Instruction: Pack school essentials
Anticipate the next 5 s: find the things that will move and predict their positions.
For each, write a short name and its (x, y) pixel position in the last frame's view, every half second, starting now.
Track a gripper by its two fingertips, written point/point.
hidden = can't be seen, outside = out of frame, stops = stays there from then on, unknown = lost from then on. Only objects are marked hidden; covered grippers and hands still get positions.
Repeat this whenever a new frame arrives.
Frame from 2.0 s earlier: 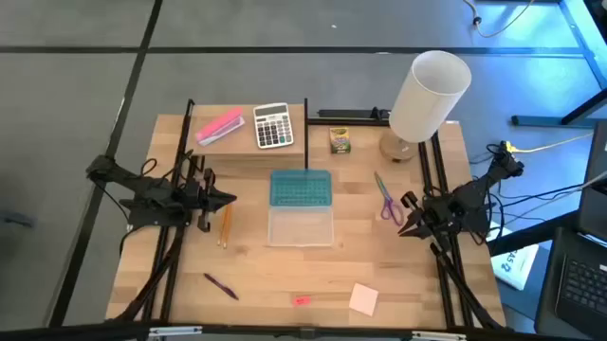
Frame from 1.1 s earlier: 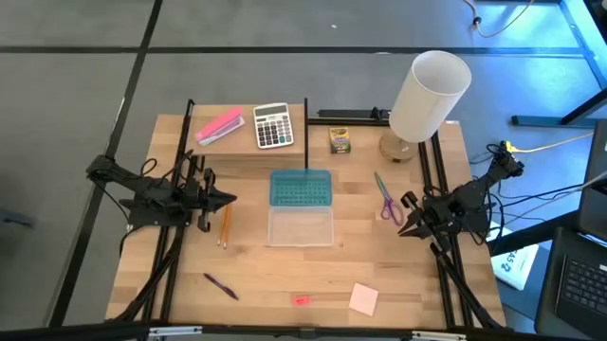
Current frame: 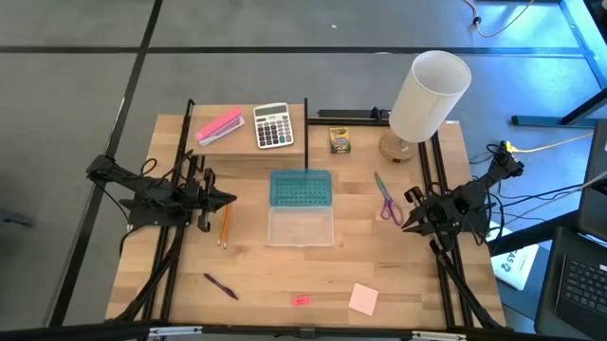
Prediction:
robot's left gripper: (237, 199)/(237, 199) (228, 198)/(228, 198) (233, 193)/(233, 193) (242, 197)/(242, 197) (248, 201)/(248, 201) (236, 213)/(236, 213) (235, 222)/(235, 222) (235, 222)/(235, 222) (235, 221)/(235, 221) (233, 222)/(236, 224) (233, 218)/(241, 222)
robot's right gripper: (404, 230)/(402, 228) (397, 217)/(396, 214) (395, 212)/(394, 210) (404, 203)/(404, 201) (405, 199)/(405, 197) (399, 213)/(399, 211) (388, 225)/(388, 223) (382, 215)/(383, 214) stops

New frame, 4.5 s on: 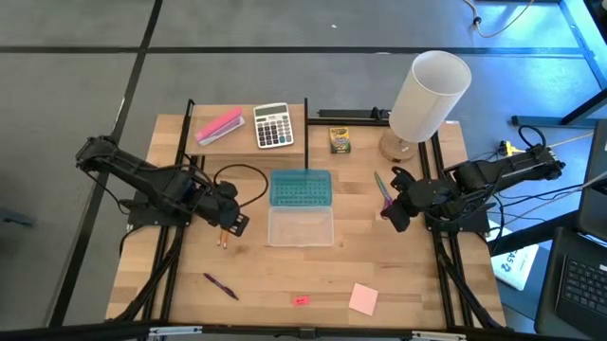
robot's left gripper: (233, 222)/(236, 224) (233, 218)/(241, 222) (220, 217)/(229, 221) (226, 226)/(234, 229) stops

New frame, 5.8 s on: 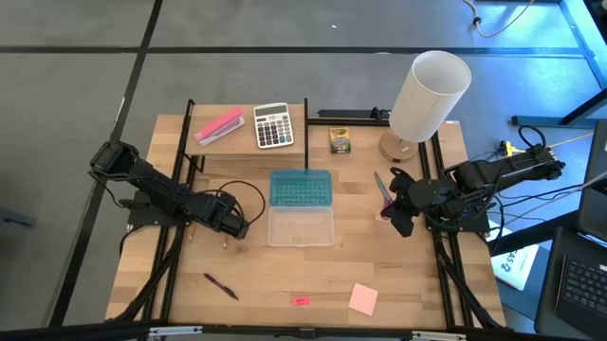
orange pencil: (229, 223) (227, 222) (230, 223) (237, 222) (250, 219) (273, 213) (289, 216) (295, 220) (293, 220) (291, 223) (290, 227)
robot's left gripper: (226, 226)/(230, 227) (227, 226)/(228, 227) (228, 227)/(229, 228) (233, 228)/(234, 228) (246, 224)/(246, 224) (271, 216)/(271, 217) (293, 218)/(293, 219) (292, 221)/(292, 222) (290, 220)/(291, 221) stops

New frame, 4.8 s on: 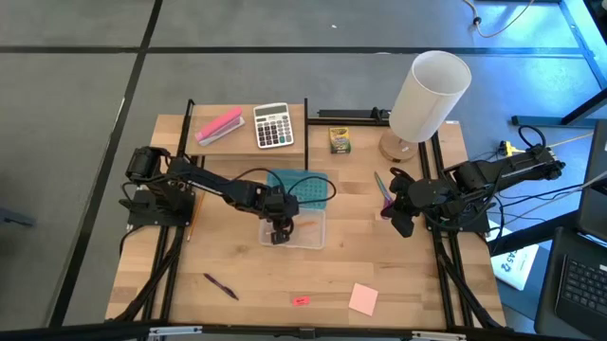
robot's left gripper: (290, 218)/(291, 222) (268, 204)/(271, 207) (232, 200)/(236, 201) (225, 201)/(230, 203) (215, 195)/(220, 196) (206, 195)/(210, 196) (201, 198)/(205, 200) (199, 196)/(203, 197) (201, 195)/(205, 197) (204, 206)/(208, 208) (191, 234)/(196, 235)

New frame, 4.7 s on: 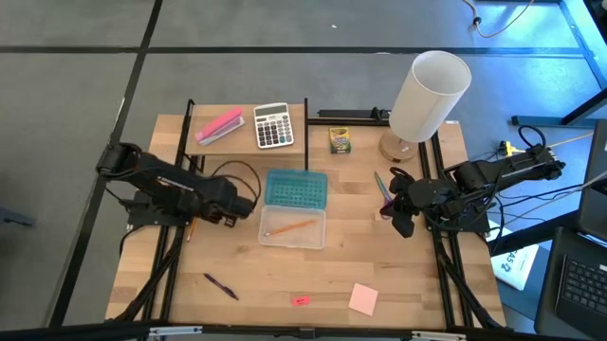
robot's left gripper: (201, 218)/(205, 219) (189, 241)/(194, 243) (186, 237)/(190, 239) (189, 235)/(193, 236) (186, 236)/(191, 237) (187, 238)/(192, 239) stops

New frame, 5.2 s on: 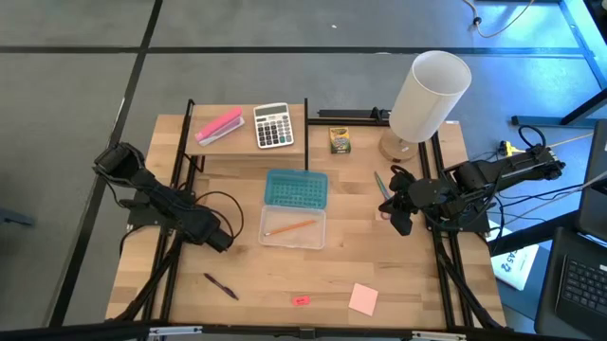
orange pencil: hidden hidden hidden hidden hidden hidden (280, 209) (288, 215) (291, 219) (291, 222) (290, 224)
robot's left gripper: (190, 240)/(190, 240) (197, 245)/(197, 245) (203, 244)/(203, 244) (207, 244)/(207, 244) (218, 240)/(218, 240) (233, 232)/(233, 232) (263, 222)/(263, 222) (267, 225)/(267, 225) (267, 228)/(267, 228) stops

